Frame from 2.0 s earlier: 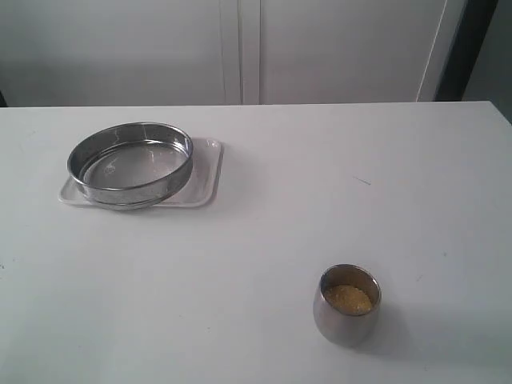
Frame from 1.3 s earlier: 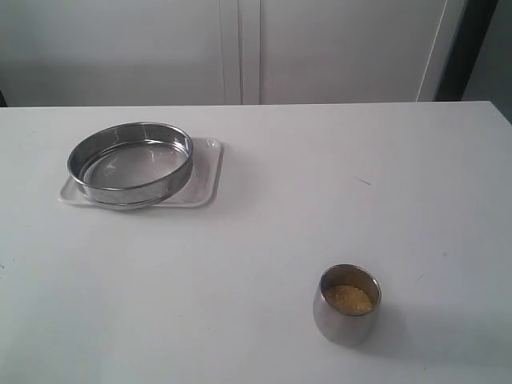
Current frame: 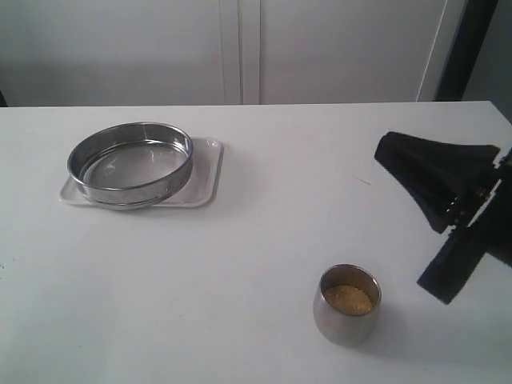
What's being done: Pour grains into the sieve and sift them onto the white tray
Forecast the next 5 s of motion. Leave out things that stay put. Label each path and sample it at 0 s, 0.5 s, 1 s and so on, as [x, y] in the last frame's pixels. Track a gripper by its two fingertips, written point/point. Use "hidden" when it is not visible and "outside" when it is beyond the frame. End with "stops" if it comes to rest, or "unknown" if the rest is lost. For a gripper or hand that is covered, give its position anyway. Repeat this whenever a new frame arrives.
small steel cup: [346, 305] [346, 305] [346, 305] [346, 305] [346, 305] [347, 304] [347, 303] [346, 296] [345, 292] [346, 288] [350, 276]
robot's right gripper: [376, 147]/[376, 147] [328, 199]/[328, 199] [308, 230]/[346, 180] [315, 233]/[363, 181] [304, 264]/[346, 223] [307, 280]/[348, 246] [308, 304]/[347, 267] [308, 311]/[345, 273] [308, 303]/[341, 268] [309, 303]/[341, 268] [315, 293]/[350, 260]

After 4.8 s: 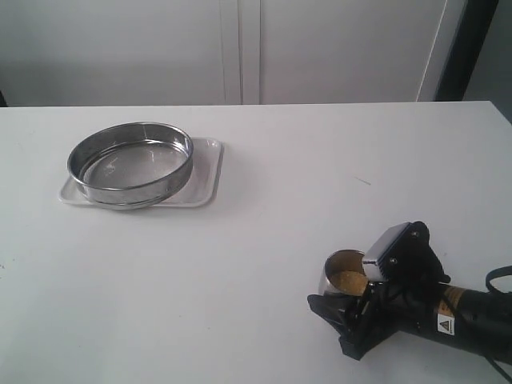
small steel cup: [349, 286] [352, 262] [341, 230] [301, 200] [247, 165] [204, 137] [165, 111] [150, 114] [139, 117] hidden hidden
robot's right gripper: [312, 301]/[345, 267] [315, 276]/[351, 246] [303, 245]/[338, 216] [264, 225]/[300, 192] [211, 188]/[253, 155] [163, 150]/[211, 117] [146, 135]/[192, 107] [136, 123]/[180, 94] [134, 134]/[172, 101] [141, 135]/[168, 95] [158, 147]/[176, 104]

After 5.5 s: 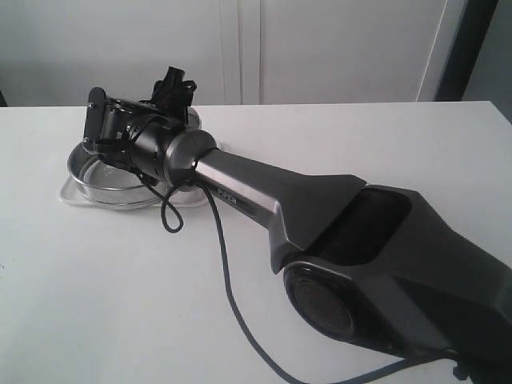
small steel cup: [178, 126] [174, 118] [166, 114] [168, 122] [161, 119] [158, 123] [152, 120] [145, 114] [140, 108] [136, 104] [134, 99]
robot's right gripper: [168, 145]/[179, 100] [169, 138]/[169, 91] [163, 137]/[153, 91] [170, 144]/[157, 101] [162, 137]/[144, 94] [158, 140]/[140, 97] [157, 143]/[133, 104] [152, 126]/[121, 92] [150, 120]/[115, 87] [146, 111]/[107, 80] [146, 111]/[108, 80]

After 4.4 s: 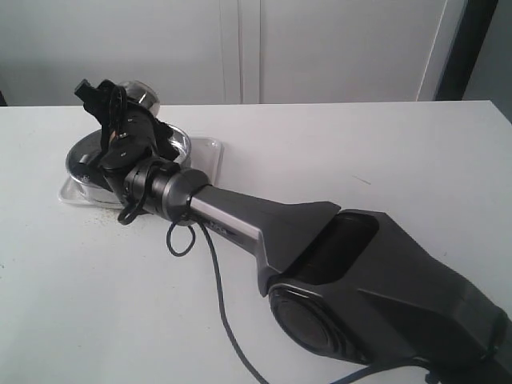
small steel cup: [137, 105] [135, 100] [133, 96] [133, 97] [131, 99] hidden hidden [109, 172] [183, 192] [261, 186] [316, 171]
robot's right gripper: [147, 115]/[109, 86] [146, 112]/[108, 80] [145, 110]/[107, 77] [138, 114]/[106, 76] [118, 114]/[122, 66] [81, 109]/[128, 82] [55, 147]/[108, 114] [59, 182]/[108, 133] [167, 244]/[192, 181] [232, 226]/[264, 178] [283, 169]/[328, 151]

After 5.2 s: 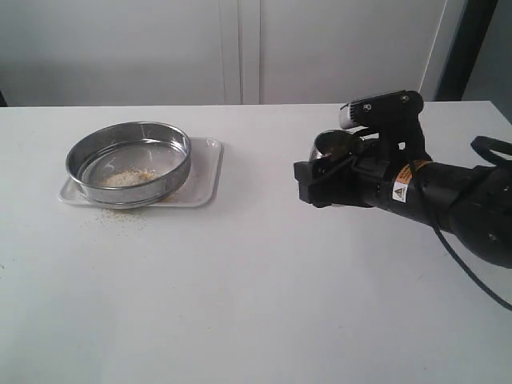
small steel cup: [335, 163] [341, 172] [347, 182] [350, 188] [348, 189] stops
robot's right gripper: [299, 172]/[346, 162] [323, 160]/[370, 158] [322, 186]/[365, 177] [319, 194]/[361, 189] [317, 192]/[359, 187] [316, 180]/[361, 175] [324, 162]/[373, 157] [372, 165]/[380, 163] [443, 212]/[443, 212] [471, 255]/[471, 255] [477, 264]/[477, 264]

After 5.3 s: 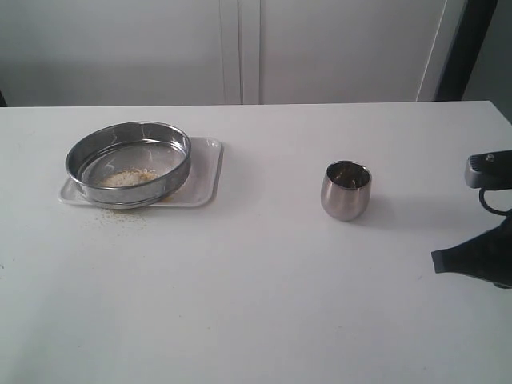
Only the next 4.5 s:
robot's left gripper: outside outside outside outside [20, 137]/[23, 137] [40, 123]/[42, 123] [47, 126]/[88, 124] [56, 139]/[93, 138] [71, 150]/[106, 149] [78, 151]/[108, 151]

